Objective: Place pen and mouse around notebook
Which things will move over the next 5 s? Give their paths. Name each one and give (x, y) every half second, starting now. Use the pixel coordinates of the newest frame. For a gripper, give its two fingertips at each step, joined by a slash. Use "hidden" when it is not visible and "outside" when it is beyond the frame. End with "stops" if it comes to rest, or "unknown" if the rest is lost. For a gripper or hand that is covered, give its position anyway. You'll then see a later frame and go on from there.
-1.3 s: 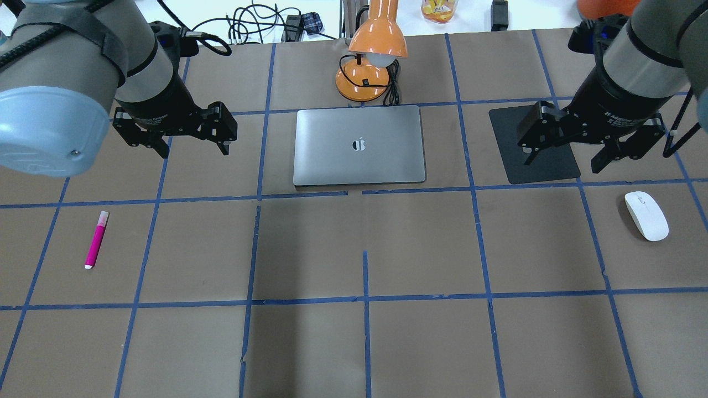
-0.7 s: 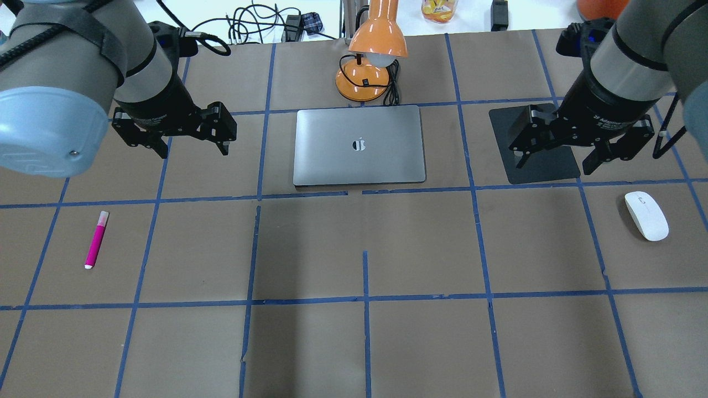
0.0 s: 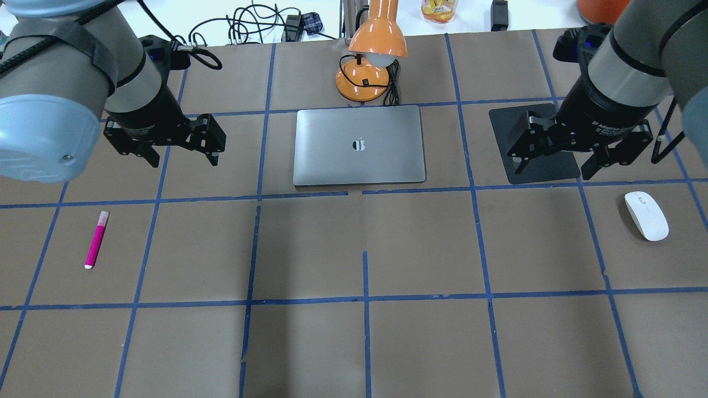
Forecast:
pink marker pen: (96, 240) (96, 240) (96, 240) (96, 240) (96, 240) (96, 238) (105, 230) (182, 208) (260, 200) (308, 216) (350, 235)
white computer mouse: (646, 216) (646, 216) (646, 216) (646, 216) (646, 216) (646, 216) (646, 216) (646, 216) (649, 215) (644, 190) (635, 157)
robot's left gripper: (161, 163)/(214, 161) (94, 183)/(142, 183) (66, 210)/(106, 214) (81, 230)/(114, 233) (86, 239)/(108, 240) (95, 239)/(101, 239) (112, 227)/(119, 225) (191, 203)/(197, 199) (262, 203)/(267, 197) (330, 222)/(333, 216) (358, 240)/(360, 233)
robot's right gripper: (518, 170)/(580, 175) (516, 170)/(578, 175) (545, 161)/(607, 169) (599, 150)/(654, 153) (647, 157)/(693, 152) (653, 180)/(692, 170) (632, 206)/(668, 196) (631, 214)/(667, 205) (636, 215)/(661, 209) (647, 205)/(671, 198) (629, 156)/(656, 150)

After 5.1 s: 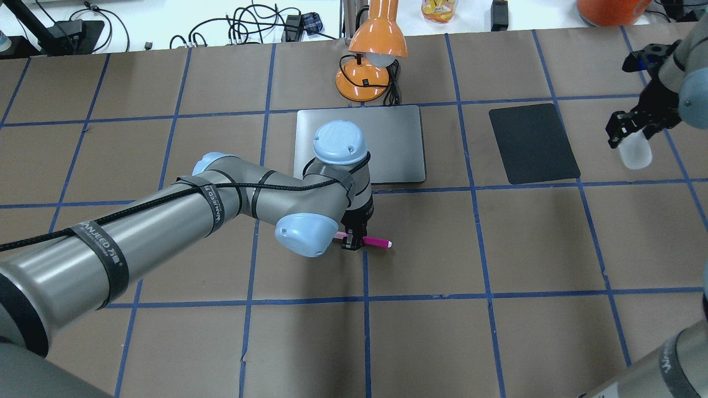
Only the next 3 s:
white computer mouse: (633, 147) (589, 143) (545, 138) (534, 139) stops
robot's left gripper: (359, 242)/(360, 236) (345, 245)/(362, 216) (300, 222)/(339, 200) (231, 186)/(283, 178) (190, 148)/(248, 146) (186, 160)/(245, 158) (175, 160)/(233, 162)
robot's right gripper: (613, 144)/(641, 139) (551, 126)/(577, 123) (519, 134)/(543, 132) (521, 138)/(544, 136) (518, 135)/(552, 133) (535, 113)/(579, 110) (529, 118)/(584, 118)

